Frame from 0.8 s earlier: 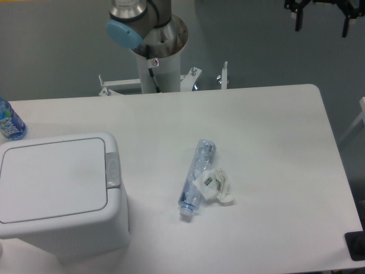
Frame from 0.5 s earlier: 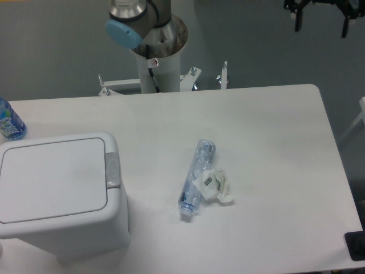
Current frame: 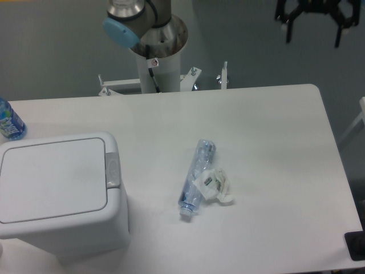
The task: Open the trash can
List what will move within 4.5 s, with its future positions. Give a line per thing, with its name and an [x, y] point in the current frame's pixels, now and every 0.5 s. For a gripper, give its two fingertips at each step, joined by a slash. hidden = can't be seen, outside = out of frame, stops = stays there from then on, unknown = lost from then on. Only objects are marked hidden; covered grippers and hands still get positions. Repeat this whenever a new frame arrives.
white trash can lid: [53, 180] [53, 180] [53, 180] [53, 180] [53, 180] [53, 180] [53, 180] [37, 179] [21, 179] [6, 178]
gripper: [341, 38]/[296, 35] [266, 104]/[222, 105] [195, 139]/[153, 136] [168, 167]/[124, 164] [162, 172]/[118, 169] [162, 175]/[118, 172] [157, 178]/[114, 175] [158, 180]/[116, 176] [159, 182]/[116, 178] [214, 168]/[164, 167]

